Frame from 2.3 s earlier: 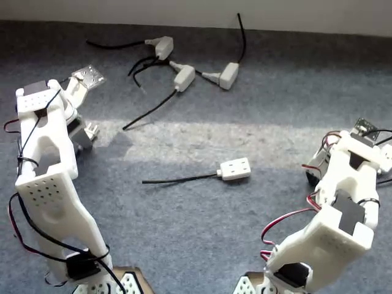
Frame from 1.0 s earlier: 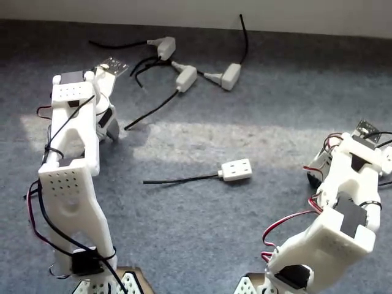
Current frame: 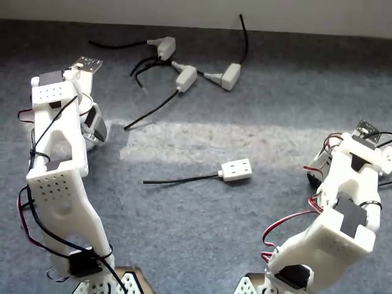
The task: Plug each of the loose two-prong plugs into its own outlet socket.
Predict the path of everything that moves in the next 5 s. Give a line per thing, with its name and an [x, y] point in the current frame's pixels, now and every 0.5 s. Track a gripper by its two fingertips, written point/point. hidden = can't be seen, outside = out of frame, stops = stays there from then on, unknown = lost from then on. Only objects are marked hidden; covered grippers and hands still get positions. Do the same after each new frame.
white two-prong plug with black cord: hidden hidden hidden hidden hidden hidden [209, 138] [205, 139] [210, 136] [219, 132] hidden
left gripper: [80, 138]/[93, 145] [78, 140]/[96, 148] [77, 142]/[97, 152] [78, 145]/[91, 153] [103, 125]/[111, 130] [160, 121]/[168, 126] [195, 133]/[206, 140] [196, 137]/[211, 144] [202, 134]/[218, 141] [210, 131]/[227, 137] [215, 135]/[231, 142]
right gripper: [314, 187]/[322, 185] [314, 187]/[322, 185] [314, 187]/[322, 185] [314, 187]/[322, 185] [314, 187]/[322, 185] [314, 187]/[322, 185] [313, 184]/[321, 183] [297, 150]/[306, 149] [286, 141]/[295, 140] [277, 140]/[286, 140] [250, 145]/[259, 145]

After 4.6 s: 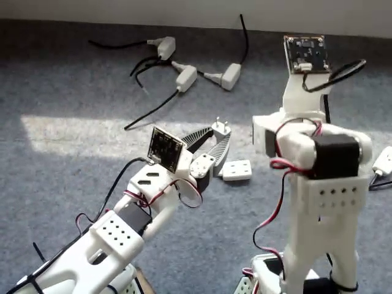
white two-prong plug with black cord: [221, 131] hidden hidden [223, 132] [225, 134] [230, 138] [232, 140] [231, 145] [230, 148] [227, 144] [225, 141]
left gripper: [212, 130]/[229, 136] [216, 136]/[232, 143] [217, 136]/[232, 144] [215, 129]/[231, 138] [217, 131]/[234, 139] [222, 135]/[237, 144] [225, 138]/[239, 148] [224, 141]/[239, 150] [224, 143]/[239, 152] [221, 138]/[237, 146] [221, 135]/[236, 143]
right gripper: [275, 140]/[284, 140] [243, 147]/[253, 146] [233, 148]/[243, 147] [245, 145]/[254, 144] [240, 142]/[249, 142] [237, 136]/[245, 136] [235, 130]/[243, 131] [245, 140]/[253, 140] [251, 146]/[261, 146] [267, 143]/[276, 143] [241, 136]/[250, 136]

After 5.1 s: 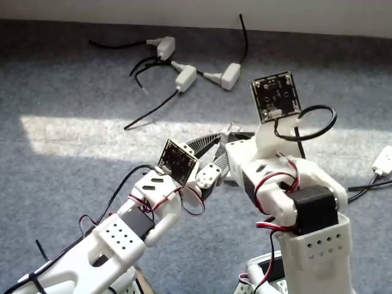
left gripper: [221, 135]/[236, 143] [212, 134]/[225, 142] [220, 142]/[234, 148] [221, 137]/[234, 144] [219, 137]/[231, 146] [218, 138]/[228, 144] [219, 139]/[226, 145] [233, 155]/[238, 163] [232, 152]/[236, 160] [228, 151]/[233, 159] [227, 153]/[233, 161]
right gripper: [233, 134]/[241, 135] [224, 142]/[234, 140] [246, 148]/[255, 148] [301, 145]/[309, 146] [318, 171]/[325, 174] [313, 180]/[319, 184] [309, 188]/[315, 193] [311, 189]/[317, 194] [334, 209]/[339, 215] stops

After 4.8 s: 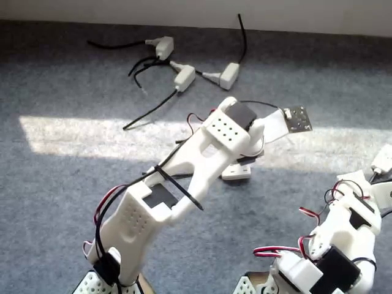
white outlet socket with black cord: [235, 170] [235, 171] [235, 171] hidden [235, 171] [235, 171] [235, 171] [235, 171] [235, 171] [233, 167] [230, 159]
left gripper: [227, 151]/[232, 159] [228, 156]/[234, 163] [218, 159]/[224, 167] [222, 164]/[228, 172] [223, 164]/[228, 172] [220, 154]/[225, 162] [178, 123]/[186, 130] [153, 111]/[161, 116] [157, 111]/[165, 116] [166, 113]/[175, 118] [173, 117]/[181, 122]
right gripper: [335, 211]/[340, 217] [334, 211]/[339, 217] [334, 211]/[339, 217] [334, 211]/[339, 217] [334, 211]/[339, 217] [333, 210]/[338, 216] [305, 189]/[312, 192] [272, 178]/[280, 178] [258, 181]/[267, 181] [254, 181]/[263, 180] [249, 177]/[257, 176]

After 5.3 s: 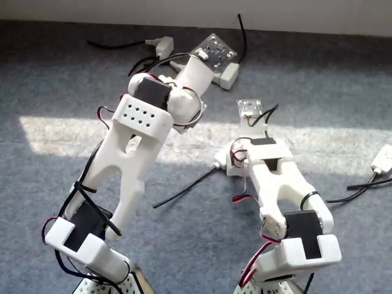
left gripper: [176, 119]/[185, 125] [186, 124]/[194, 130] [211, 135]/[218, 142] [222, 140]/[230, 146] [225, 135]/[234, 140] [224, 137]/[233, 142] [219, 134]/[228, 139] [223, 136]/[232, 142] [224, 136]/[233, 142] [223, 140]/[232, 145] [221, 138]/[230, 144]
right gripper: [246, 174]/[254, 173] [250, 163]/[258, 162] [294, 168]/[303, 170] stops

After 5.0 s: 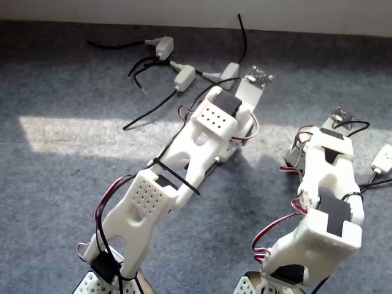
white outlet socket with black cord: [227, 148] [218, 155] [211, 160] [209, 161] [205, 162] [201, 153] [195, 103] [183, 32] [159, 47] [161, 40] hidden
left gripper: [221, 138]/[230, 144] [212, 147]/[222, 152] [205, 153]/[215, 159] [204, 154]/[213, 160] [201, 155]/[210, 161] [197, 146]/[207, 152] [189, 98]/[200, 102] [173, 32]/[186, 35] [144, 49]/[159, 51] [130, 46]/[160, 47] [136, 72]/[173, 79]
right gripper: [294, 171]/[303, 172] [294, 171]/[303, 172] [294, 171]/[303, 172] [294, 171]/[303, 172] [294, 171]/[303, 172] [294, 171]/[303, 172] [294, 171]/[303, 172] [294, 171]/[303, 172] [294, 171]/[303, 172] [301, 171]/[309, 172] [334, 170]/[344, 173]

